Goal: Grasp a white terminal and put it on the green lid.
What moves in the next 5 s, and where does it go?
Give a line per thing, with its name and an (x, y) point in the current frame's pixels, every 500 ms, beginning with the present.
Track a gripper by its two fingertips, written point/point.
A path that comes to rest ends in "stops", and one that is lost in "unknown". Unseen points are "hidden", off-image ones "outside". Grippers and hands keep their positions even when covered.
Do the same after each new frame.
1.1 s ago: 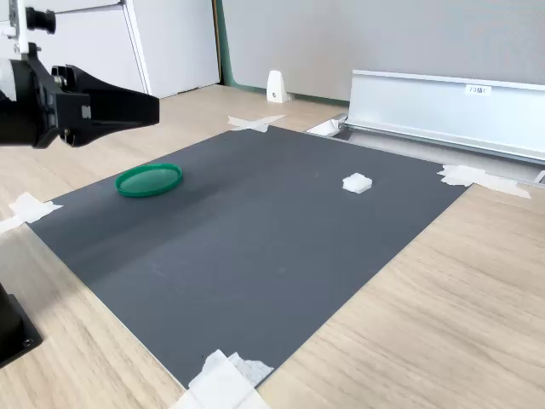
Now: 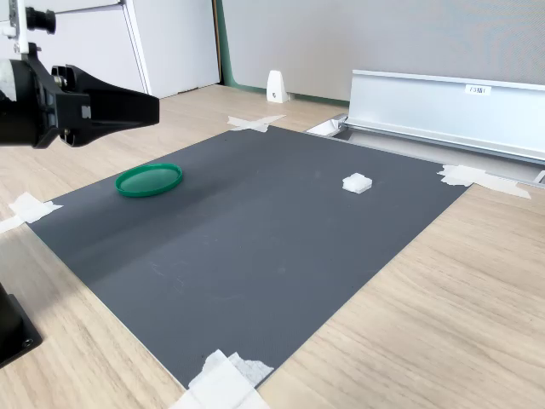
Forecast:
white terminal block: (357, 183) (357, 183) (357, 183) (357, 183) (357, 183) (357, 183) (357, 183) (357, 183) (349, 170) (246, 141) (156, 149)
gripper: (150, 107)/(150, 107) (149, 104)/(149, 104) (172, 42)/(172, 42) (187, 101)/(187, 101) (200, 111)/(230, 111) (294, 122)/(353, 127) (328, 163)/(381, 176) (333, 177)/(382, 190) (340, 173)/(366, 180) (244, 119)/(270, 121) (129, 159)/(155, 159)

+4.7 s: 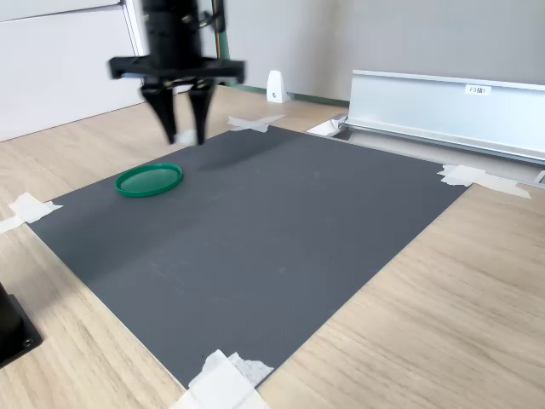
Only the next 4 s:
white terminal block: (186, 137) (135, 158) (142, 172) (146, 180) stops
gripper: (177, 134)/(203, 136) (124, 155)/(150, 154) (130, 165)/(156, 164) (116, 165)/(171, 163) (128, 125)/(142, 125) (178, 21)/(185, 20) (146, 88)/(151, 88) (141, 123)/(146, 124) (141, 124)/(145, 125)

